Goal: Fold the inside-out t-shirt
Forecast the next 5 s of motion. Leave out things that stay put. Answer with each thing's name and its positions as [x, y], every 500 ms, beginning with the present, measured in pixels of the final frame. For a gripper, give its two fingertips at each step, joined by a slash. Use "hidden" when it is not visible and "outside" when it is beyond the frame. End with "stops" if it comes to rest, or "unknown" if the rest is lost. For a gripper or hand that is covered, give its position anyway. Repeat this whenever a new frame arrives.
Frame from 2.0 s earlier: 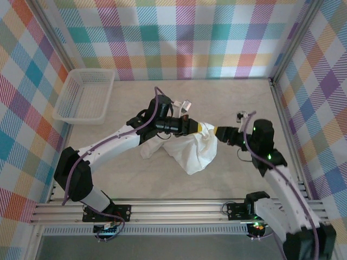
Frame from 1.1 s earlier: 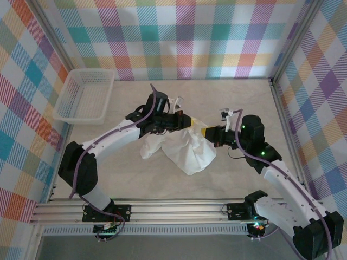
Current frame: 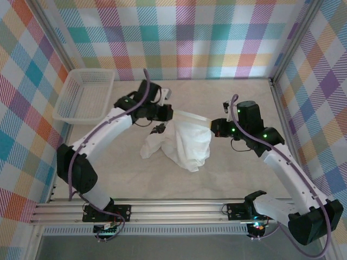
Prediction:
white t-shirt with black print: [183, 139] [187, 146] [192, 154] [196, 161] [176, 125] [163, 123] [161, 137] stops
robot's left gripper: [171, 115]/[171, 115] [200, 112]/[200, 112] [195, 119]/[203, 124] [163, 132]/[176, 130] [162, 107]/[162, 107] [152, 129]/[153, 129] [147, 135]/[157, 133] [154, 125]/[166, 123] [157, 117]/[158, 117] [152, 130]/[152, 130] [155, 120]/[155, 120]
robot's right gripper: [211, 124]/[212, 124] [232, 97]/[239, 98] [233, 104]/[250, 108] [198, 133]/[210, 134] [204, 106]/[204, 106] [200, 136]/[202, 136] [191, 130]/[198, 131] [166, 136]/[177, 139] [176, 138]/[176, 138] [184, 157]/[191, 156] [168, 133]/[180, 125]

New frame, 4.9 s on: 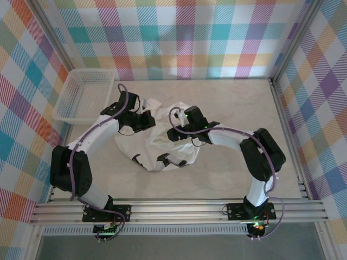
robot's left gripper: [155, 125]/[155, 125] [155, 117]/[155, 117] [149, 109]/[153, 107] [149, 129]/[160, 129] [167, 145]/[167, 145] [172, 137]/[172, 137] [173, 135]/[174, 135] [162, 128]/[165, 128] [156, 129]/[166, 126] [169, 129]/[169, 129] [157, 132]/[164, 132]
robot's right gripper: [169, 134]/[180, 129] [164, 124]/[167, 120] [168, 121]/[168, 121] [172, 128]/[172, 128] [178, 131]/[179, 130] [191, 140]/[199, 136] [172, 138]/[175, 134] [175, 135]/[175, 135] [178, 129]/[179, 129] [179, 129]/[181, 127] [178, 130]/[178, 130]

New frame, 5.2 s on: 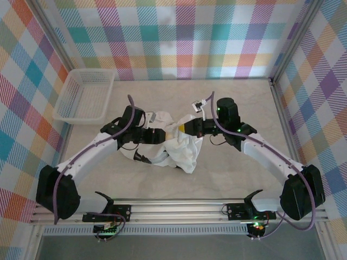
robot's left gripper: [153, 137]/[164, 137] [161, 136]/[166, 137] [170, 136]/[178, 136] [178, 136]/[178, 136] [183, 124]/[183, 124] [183, 125]/[183, 125] [178, 127]/[178, 127] [160, 122]/[168, 124] [171, 117]/[179, 125] [182, 114]/[182, 114] [183, 115]/[183, 115]
robot's right gripper: [180, 128]/[180, 128] [182, 129]/[182, 129] [182, 129]/[182, 129] [186, 125]/[186, 125] [199, 122]/[204, 124] [187, 120]/[194, 123] [188, 117]/[188, 117] [191, 109]/[191, 109] [188, 112]/[188, 112] [199, 108]/[199, 109] [193, 128]/[200, 128]

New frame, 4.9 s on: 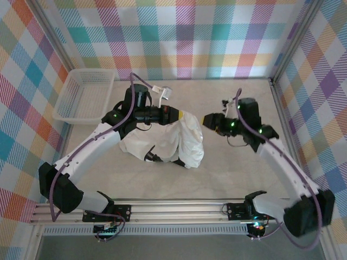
robot's left gripper: [182, 115]/[182, 115] [183, 117]/[183, 117] [183, 118]/[183, 118] [183, 118]/[183, 118] [183, 119]/[183, 119] [183, 119]/[183, 119] [183, 119]/[183, 119] [183, 119]/[183, 119] [182, 121]/[182, 121] [179, 139]/[179, 139] [190, 146]/[190, 146]
robot's right gripper: [201, 121]/[206, 124] [182, 120]/[191, 116] [194, 118]/[201, 114] [200, 128]/[209, 124] [184, 122]/[200, 113] [192, 123]/[200, 117] [196, 119]/[206, 114] [207, 122]/[213, 121] [193, 120]/[193, 120] [199, 128]/[200, 129] [219, 138]/[225, 141]

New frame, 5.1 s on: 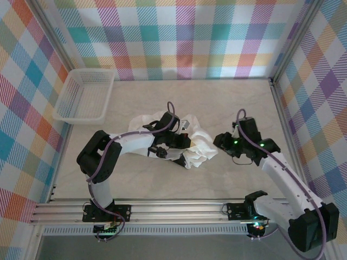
robot's left gripper: [191, 145]/[191, 145] [193, 139]/[193, 139] [189, 138]/[189, 138] [194, 132]/[194, 132] [195, 131]/[195, 131] [195, 130]/[195, 130] [193, 131]/[193, 131] [171, 135]/[171, 135] [160, 133]/[167, 131] stops
robot's right gripper: [215, 142]/[220, 146] [197, 143]/[209, 141] [194, 137]/[205, 130] [197, 148]/[206, 139] [202, 135]/[211, 128] [220, 141]/[226, 138] [230, 140]/[235, 139] [193, 151]/[194, 150] [208, 148]/[215, 133] [208, 151]/[208, 137] [205, 146]/[204, 138]

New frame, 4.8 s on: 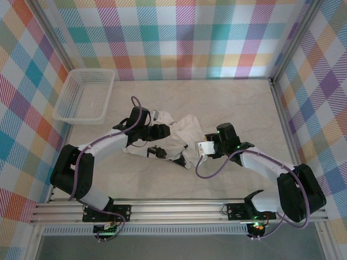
white t-shirt with black print: [170, 140] [170, 140] [170, 139] [174, 136] [177, 131] [179, 135] [177, 139] [180, 131] [184, 111] [186, 130] [186, 137]
robot's left gripper: [162, 135]/[170, 133] [163, 135]/[170, 133] [162, 136]/[170, 134] [154, 137]/[163, 136] [156, 156]/[163, 158] [141, 133]/[152, 132] [129, 136]/[141, 134] [129, 127]/[129, 127] [93, 64]/[93, 64] [118, 151]/[126, 146] [130, 138]/[140, 137]
robot's right gripper: [206, 148]/[205, 139] [201, 147]/[200, 141] [200, 151]/[200, 151] [208, 98]/[208, 98] [214, 97]/[214, 97] [239, 100]/[240, 100] [233, 123]/[234, 123] [242, 112]/[242, 112] [279, 64]/[279, 64] [249, 139]/[249, 139] [242, 142]/[242, 142]

